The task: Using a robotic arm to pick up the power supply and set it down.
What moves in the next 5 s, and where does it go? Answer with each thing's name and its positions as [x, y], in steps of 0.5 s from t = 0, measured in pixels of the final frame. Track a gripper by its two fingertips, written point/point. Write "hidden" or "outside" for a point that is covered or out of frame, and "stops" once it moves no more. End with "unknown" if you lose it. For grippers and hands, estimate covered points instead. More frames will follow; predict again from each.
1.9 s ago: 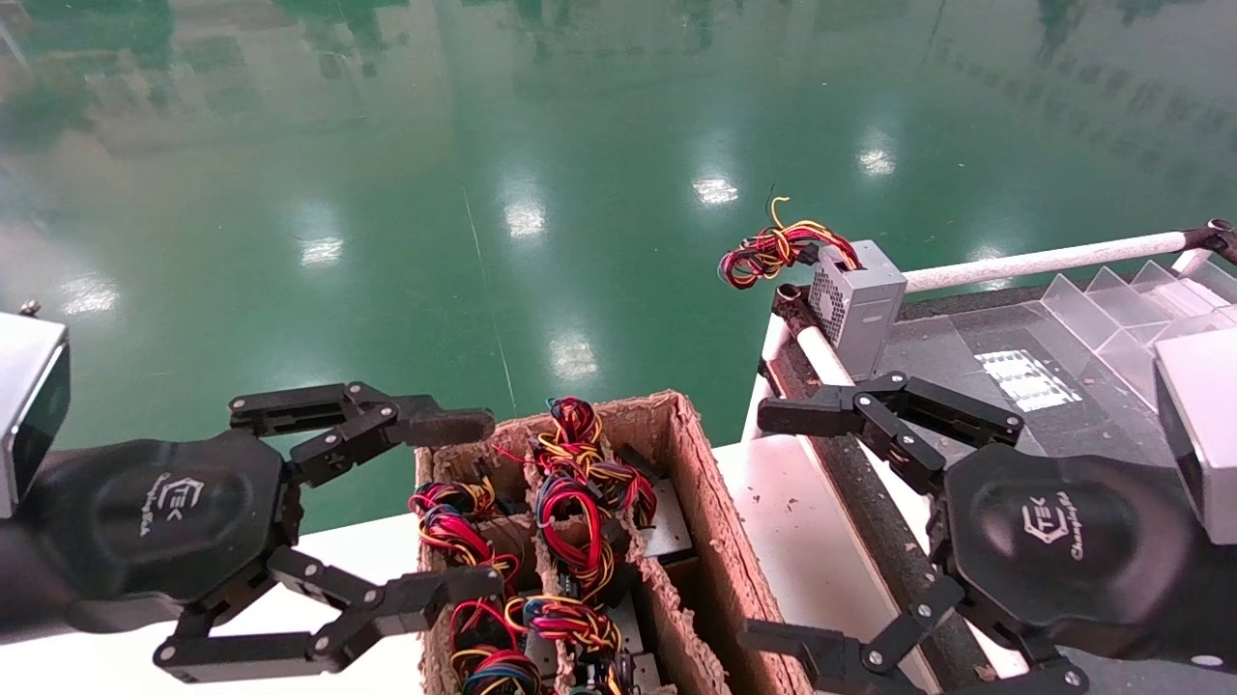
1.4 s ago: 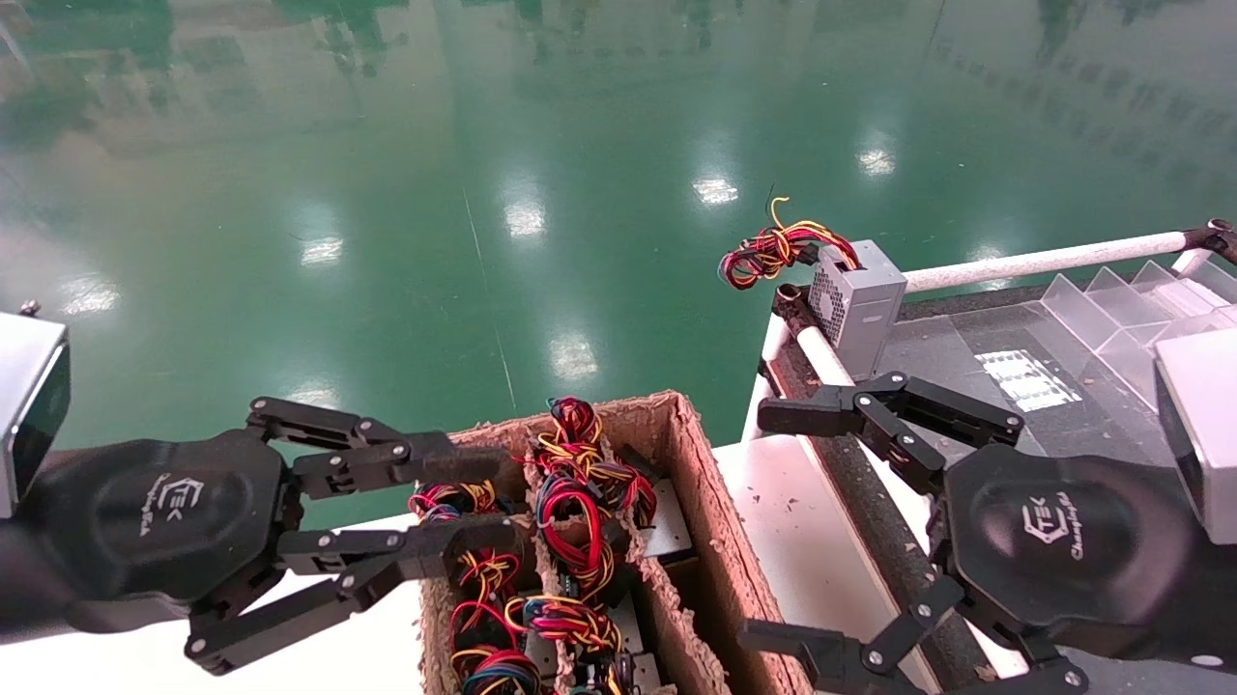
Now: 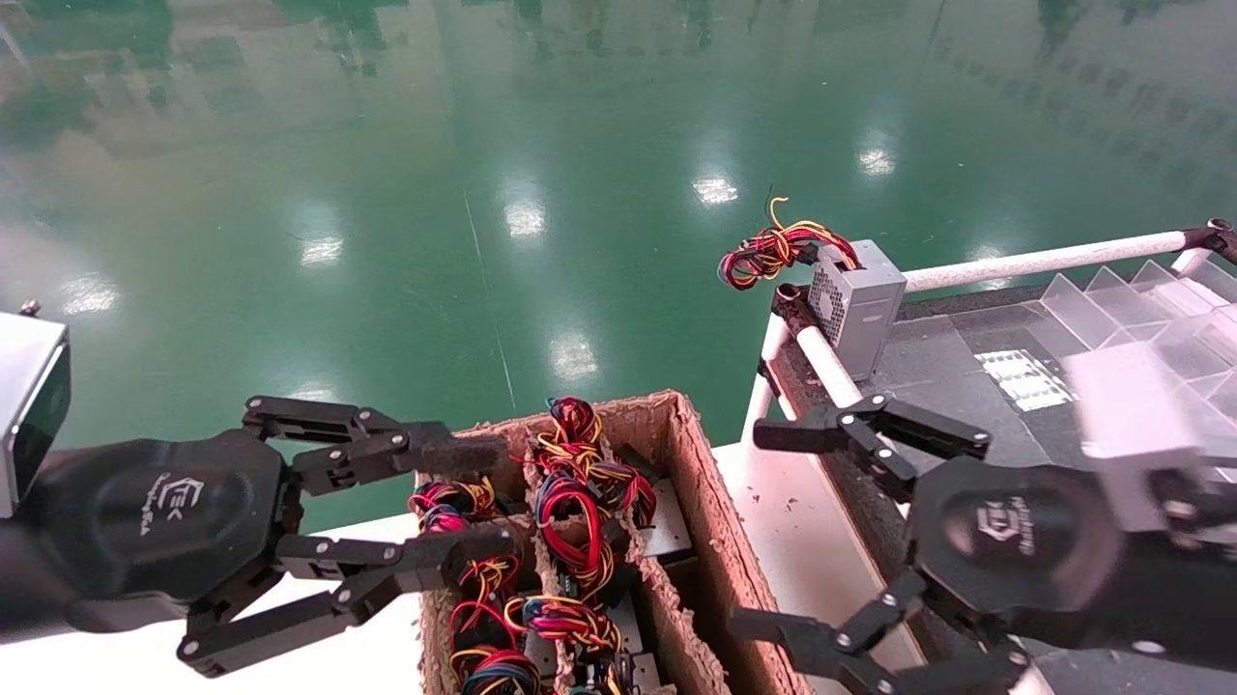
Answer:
grey power supply with coloured cables: [651, 525] [651, 525] [651, 525] [651, 525] [651, 525] [652, 524] [653, 514] [653, 494] [658, 474] [665, 437] [711, 310]
robot's left gripper: [511, 524]/[510, 471] [497, 572]/[496, 434] [477, 607]/[479, 410] stops
robot's right gripper: [729, 604]/[748, 463] [665, 542]/[699, 454] [631, 519]/[667, 443] [614, 513]/[651, 445] [599, 498]/[628, 452] [606, 477]/[619, 457] [609, 442]/[617, 430] [619, 412]/[627, 400] [656, 376]/[664, 367] [676, 304]/[685, 296] [739, 127]/[749, 118]

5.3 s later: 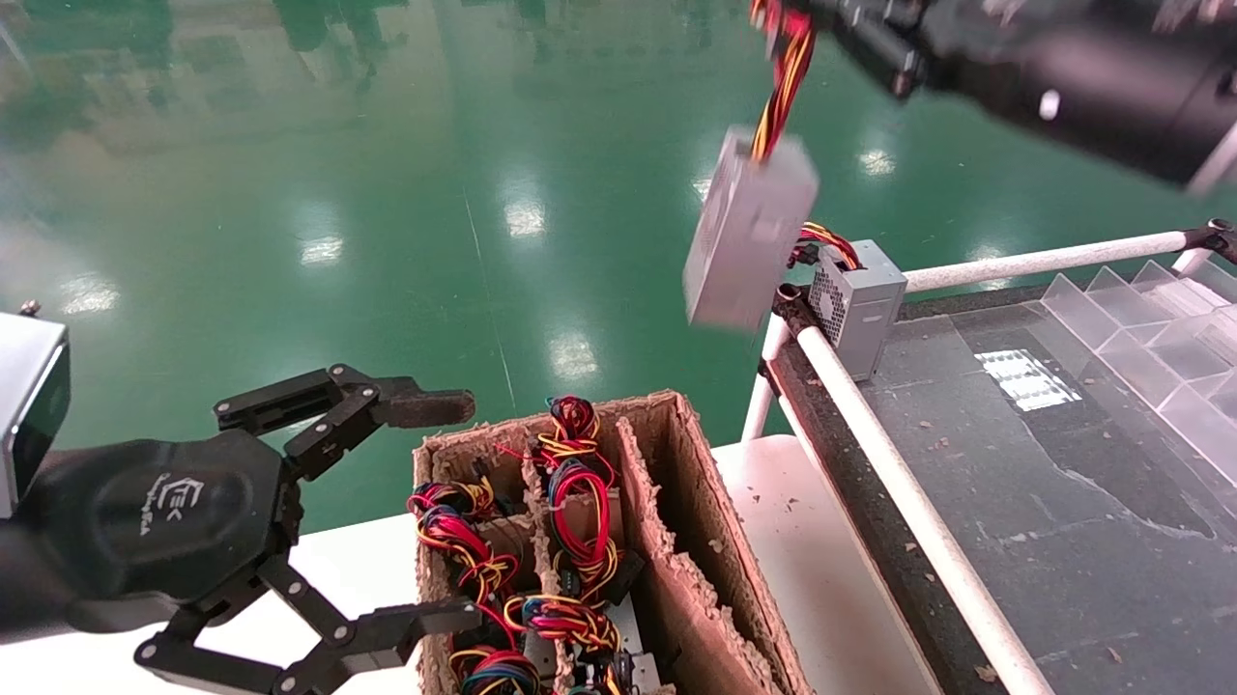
grey power supply with coloured cables: [750, 212] [851, 104] [895, 181] [934, 271] [944, 309] [927, 301] [911, 294] stops
robot's right gripper: [788, 3]/outside outside outside [1048, 119]/[1059, 111] [969, 158]/[979, 151] [923, 164]/[933, 156] [897, 170]/[906, 163] [893, 182]/[904, 173] [887, 192]/[910, 174] [873, 194]/[919, 160] [842, 227]/[897, 172]

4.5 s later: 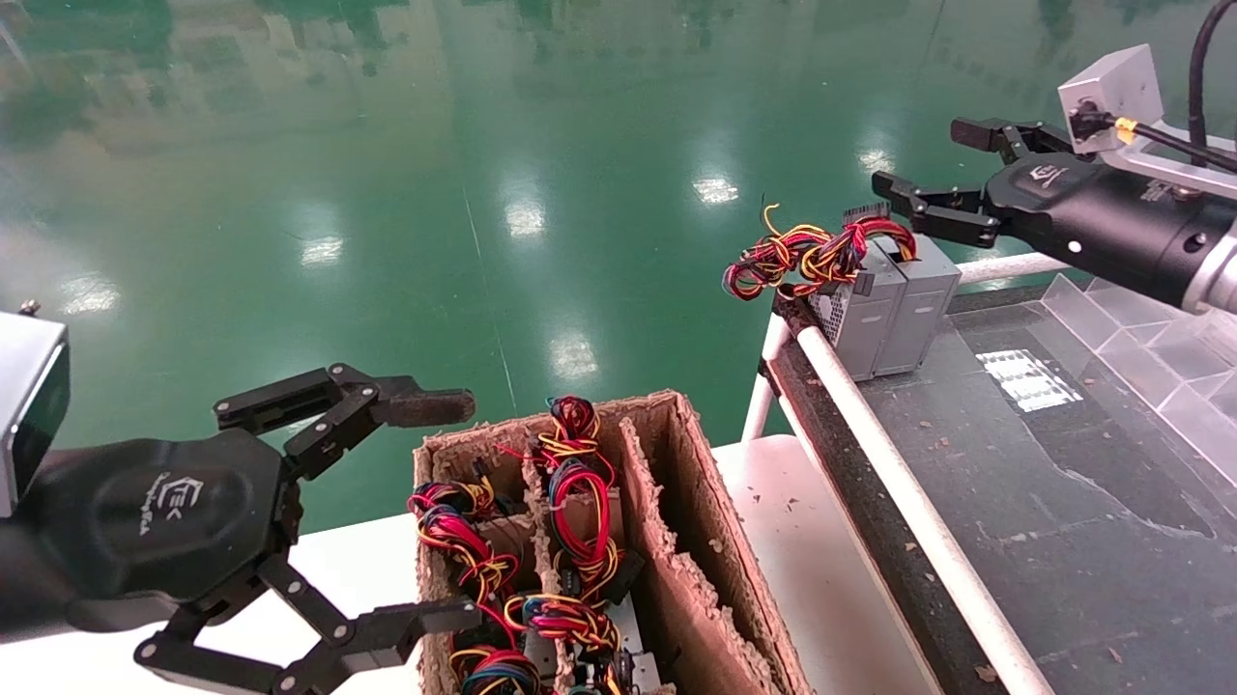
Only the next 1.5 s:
robot's right gripper: [871, 196]/[918, 159] [840, 230]/[894, 174] [798, 316]/[843, 234] [768, 428]/[801, 316]

